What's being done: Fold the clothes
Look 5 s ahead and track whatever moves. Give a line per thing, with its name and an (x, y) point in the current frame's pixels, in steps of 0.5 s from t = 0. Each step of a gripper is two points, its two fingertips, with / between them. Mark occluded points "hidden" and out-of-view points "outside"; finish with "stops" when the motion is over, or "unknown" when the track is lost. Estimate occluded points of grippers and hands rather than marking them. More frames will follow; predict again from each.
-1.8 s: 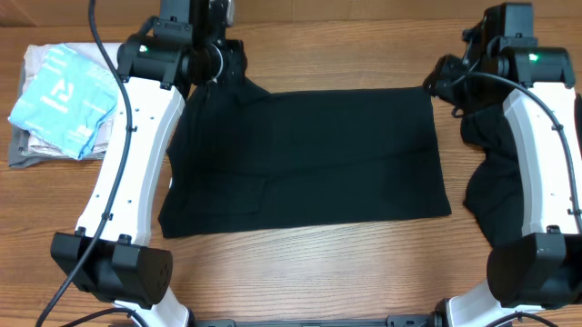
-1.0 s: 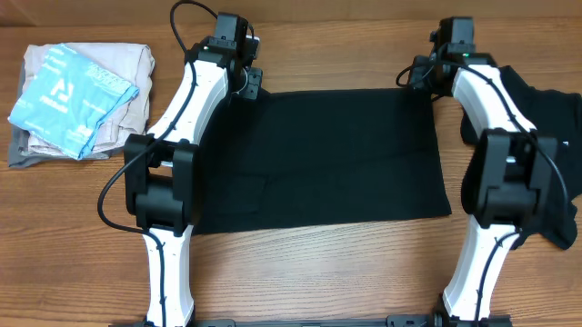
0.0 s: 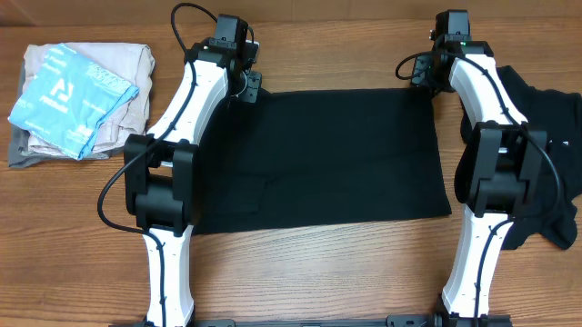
robot's left gripper: (235, 91)/(254, 94) (235, 90)/(254, 94) (235, 89)/(255, 92) (226, 89)/(247, 88) (223, 96)/(239, 86) (218, 83)/(229, 73) (224, 87)/(231, 81) (229, 85)/(232, 82) (232, 82)/(232, 82) (226, 77)/(226, 77) (224, 101)/(224, 101)
robot's right gripper: (418, 80)/(439, 82) (415, 91)/(434, 94) (420, 94)/(426, 95) (420, 94)/(426, 95) stops

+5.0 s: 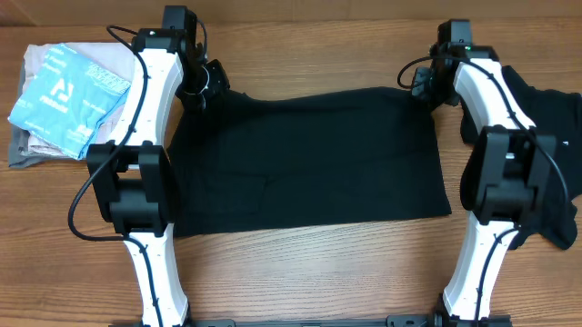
black t-shirt: (302, 160) (304, 170) (305, 177) (305, 182) (305, 186) stops
robot's left gripper: (224, 101)/(224, 101) (218, 123)/(218, 123) (213, 145)/(213, 145) (224, 170)/(224, 170) (216, 182)/(218, 181) (217, 223)/(220, 223) (217, 223)/(221, 222) (215, 198)/(219, 197) (225, 173)/(225, 173) (220, 186)/(220, 186) (220, 186)/(221, 186)
robot's right gripper: (423, 98)/(423, 98) (431, 105)/(432, 105) (436, 132)/(437, 132) (443, 152)/(443, 152) (442, 183)/(443, 183) (443, 191)/(443, 191) (444, 194)/(444, 194) (437, 194)/(455, 199) (415, 177)/(416, 177) (396, 191)/(396, 191) (414, 209)/(414, 209)

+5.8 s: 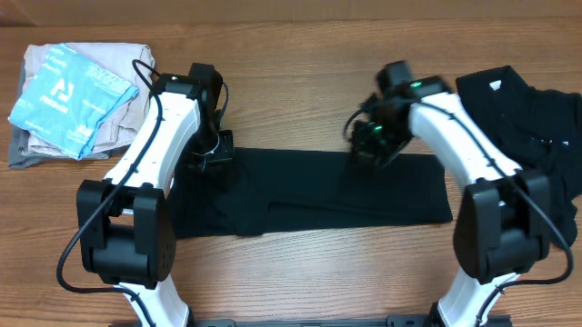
robot's left gripper: (214, 173)/(216, 173) (193, 179)/(193, 178) (201, 195)/(202, 195) (210, 211)/(214, 210) (198, 225)/(210, 222) (204, 230)/(204, 230) (193, 235)/(193, 235) (187, 244)/(187, 244) (192, 249)/(192, 249) (198, 243)/(198, 243) (199, 257)/(199, 257)
robot's right gripper: (345, 164)/(346, 164) (310, 174)/(310, 174) (300, 181)/(300, 181) (302, 182)/(302, 182) stops

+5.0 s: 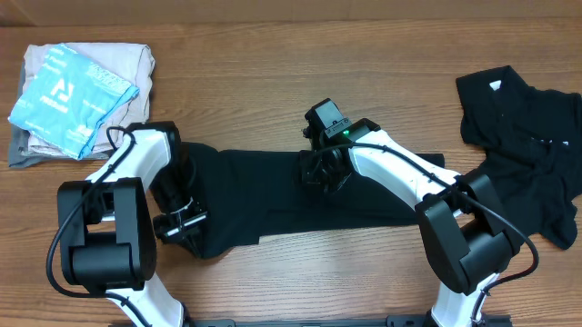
robot's left gripper: (199, 257)/(199, 257) (201, 254)/(202, 253) (201, 217)/(201, 217) (201, 198)/(208, 195) (200, 185)/(201, 184) (223, 233)/(223, 233) (226, 244)/(226, 244) (235, 227)/(235, 227) (231, 225)/(232, 225) (220, 235)/(242, 225) (228, 244)/(249, 230)
robot's right gripper: (304, 183)/(304, 183) (304, 183)/(304, 183) (304, 190)/(305, 190) (296, 196)/(296, 196) (312, 188)/(312, 188) (355, 174)/(357, 174) (365, 169)/(369, 170) stops

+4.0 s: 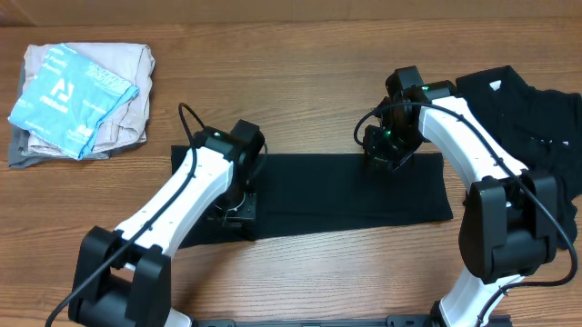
robot's left gripper: (231, 225)/(232, 225) (220, 235)/(242, 225) (228, 244)/(249, 230) (231, 233)/(236, 229) (238, 224)/(242, 221) (233, 213)/(241, 207) (226, 208)/(236, 200) (228, 188)/(242, 178) (223, 176)/(223, 176) (237, 221)/(237, 221) (241, 227)/(242, 227)

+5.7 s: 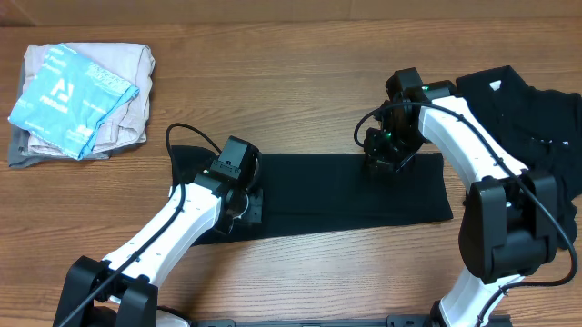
black t-shirt: (301, 194) (301, 194) (301, 194) (301, 194) (301, 194) (301, 194) (301, 194) (302, 194) (313, 193) (338, 190) (352, 188)
robot's left gripper: (249, 213)/(249, 213) (245, 210)/(247, 210) (250, 226)/(250, 226) (251, 223)/(254, 223) (256, 183)/(268, 183) (216, 136)/(243, 131) (163, 141)/(194, 127) (154, 142)/(191, 126) (147, 143)/(186, 128) (121, 156)/(164, 132) (122, 155)/(165, 131)
robot's right gripper: (364, 170)/(372, 172) (363, 169)/(373, 171) (364, 169)/(372, 171) (366, 170)/(370, 171) (422, 161)/(437, 166) (435, 187)/(452, 195) (434, 196)/(452, 206) (433, 198)/(448, 207) (442, 198)/(443, 199) (494, 161)/(495, 162) (451, 155)/(452, 156)

